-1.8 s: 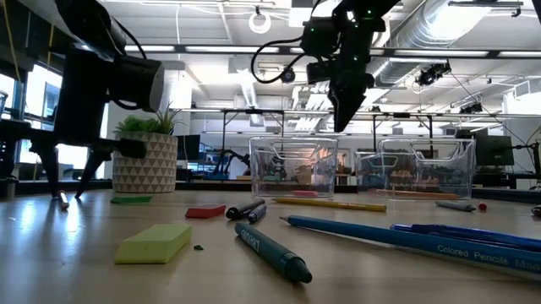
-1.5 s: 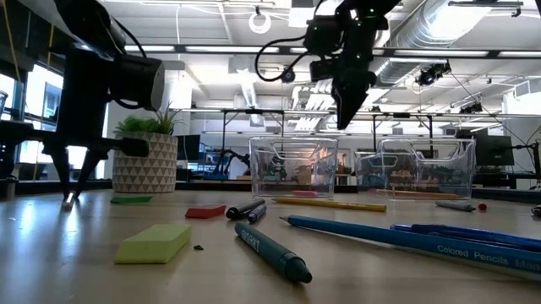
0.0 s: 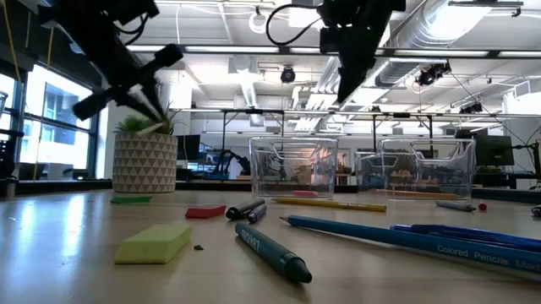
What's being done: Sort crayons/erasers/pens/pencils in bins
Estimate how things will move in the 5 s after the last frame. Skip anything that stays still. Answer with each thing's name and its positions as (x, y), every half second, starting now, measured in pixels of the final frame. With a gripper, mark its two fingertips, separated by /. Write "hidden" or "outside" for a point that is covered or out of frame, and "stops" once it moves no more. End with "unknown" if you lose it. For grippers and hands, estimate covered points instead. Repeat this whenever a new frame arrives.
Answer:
red pencil: (150, 129) (188, 86) (220, 46) (234, 21) (253, 15) (259, 26) (268, 37) (301, 71) (330, 99) (350, 106) (373, 102)
robot's left gripper: (165, 123)/(165, 123) (211, 68)/(212, 67) (229, 17)/(229, 16) outside outside outside outside (256, 28)/(261, 20) (240, 70)/(245, 66) (229, 84)/(235, 81) (220, 87)/(227, 85)
robot's right gripper: (339, 97)/(338, 102) (289, 49)/(290, 61) outside/(257, 15) outside/(255, 9) outside/(254, 8) (252, 1)/(253, 5) (257, 12)/(257, 13) (295, 63)/(295, 63) (315, 88)/(316, 88) (331, 96)/(332, 96) (358, 91)/(358, 91)

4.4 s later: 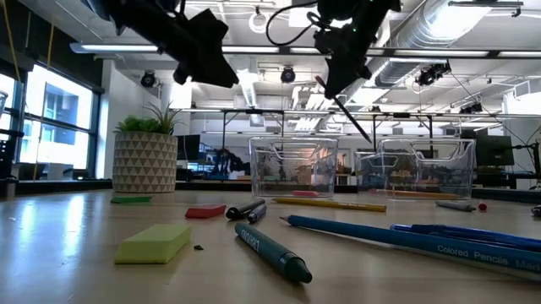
red pencil: (344, 110) (365, 96) (389, 127) (402, 150) (413, 162) (417, 171) (417, 179) (416, 188) stops
robot's left gripper: (230, 83)/(236, 80) (223, 86)/(230, 84) (213, 90)/(221, 88) (207, 111)/(216, 108) (188, 132)/(197, 131) (189, 154)/(198, 154) (188, 153)/(197, 154) (189, 131)/(195, 134) (174, 127)/(177, 128) (182, 115)/(183, 115) (189, 110)/(188, 109)
robot's right gripper: (328, 99)/(328, 99) (350, 83)/(350, 83) (371, 120)/(371, 120) (386, 146)/(387, 147) (394, 156)/(394, 156) (395, 158)/(396, 158) (392, 151)/(396, 152) (372, 118)/(378, 121) (365, 97)/(373, 103) (394, 116)/(406, 121) (429, 155)/(445, 158)

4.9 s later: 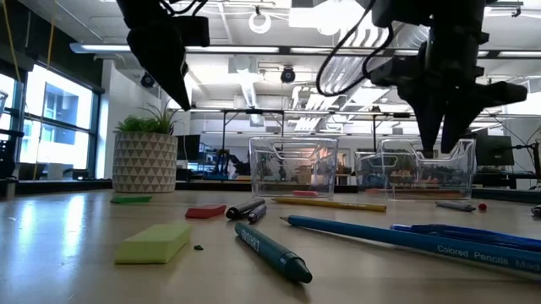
gray crayon: (456, 205) (456, 205) (456, 205) (456, 205) (453, 205) (439, 191) (393, 120) (405, 60) (476, 52) hidden hidden
robot's left gripper: (189, 110)/(188, 109) (198, 106)/(198, 105) (196, 107)/(197, 106) (194, 108)/(194, 108) (194, 108)/(195, 108) (191, 111)/(193, 112) (192, 112)/(194, 112) (182, 123)/(185, 121) (164, 142)/(169, 140) stops
robot's right gripper: (428, 151)/(443, 154) (424, 163)/(442, 166) (439, 191)/(457, 191) (447, 217)/(467, 217) (453, 218)/(459, 218) (443, 203)/(443, 203) (381, 119)/(381, 119) (399, 63)/(399, 63) (478, 57)/(478, 57) outside outside

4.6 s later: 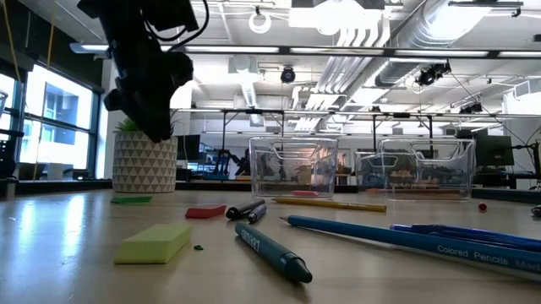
green eraser: (131, 199) (131, 199) (131, 199) (131, 199) (131, 199) (131, 199) (131, 199) (131, 199) (134, 199) (161, 176) (222, 121)
robot's left gripper: (161, 143)/(169, 140) (160, 142)/(170, 139) (157, 143)/(171, 139) (157, 143)/(171, 138) (153, 147)/(168, 143) (137, 165)/(152, 165) (130, 188)/(146, 190) (127, 207)/(143, 211) (133, 207)/(137, 208) (152, 184)/(157, 184) (226, 124)/(230, 120)

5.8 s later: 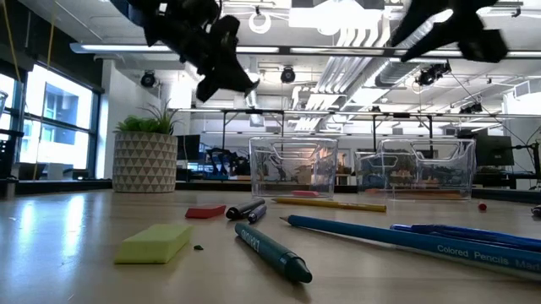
green eraser: (252, 88) (257, 119) (265, 146) (264, 150) (277, 175) (285, 190) stops
yellow pencil: (330, 203) (330, 203) (330, 203) (330, 203) (330, 203) (330, 203) (330, 203) (330, 203) (330, 203) (330, 203) (340, 196)
robot's left gripper: (247, 90)/(249, 86) (255, 117)/(257, 114) (263, 144)/(265, 142) (260, 149)/(265, 145) (259, 123)/(263, 118) (231, 101)/(234, 94) (194, 96)/(199, 88) (188, 79)/(192, 69) stops
robot's right gripper: (391, 49)/(400, 61) (341, 41)/(347, 52) (340, 70)/(347, 79) (339, 96)/(348, 105) (326, 55)/(333, 64) (347, 74)/(354, 83) (355, 117)/(362, 123) (349, 154)/(357, 157) (352, 189)/(360, 190) (357, 212)/(365, 211) (368, 213)/(369, 213)

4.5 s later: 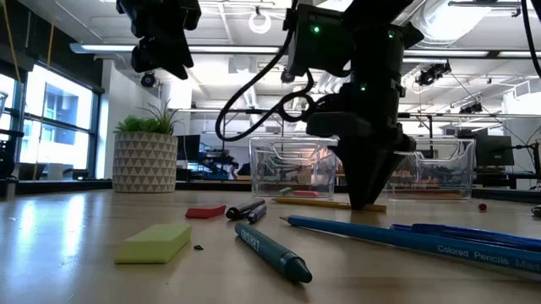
yellow pencil: (330, 203) (340, 196) (351, 189) (349, 125) (360, 83) (392, 92) (427, 124) (423, 152) (429, 170) (413, 185) (414, 189)
robot's left gripper: (187, 79)/(192, 70) (187, 79)/(192, 71) (187, 80)/(192, 71) (188, 82)/(194, 75) (203, 75)/(208, 69) (219, 64)/(223, 59) (217, 66)/(222, 62) (214, 66)/(222, 62) (223, 79)/(231, 73) (229, 98)/(239, 91) (216, 84)/(227, 76)
robot's right gripper: (357, 212)/(365, 211) (368, 213)/(369, 213) (386, 192)/(386, 192) (366, 125)/(366, 125) (373, 80)/(373, 80) (406, 95)/(406, 95) (428, 128)/(428, 128) (423, 155)/(423, 155) (434, 173)/(434, 173) (428, 173)/(434, 172) (420, 162)/(427, 162)

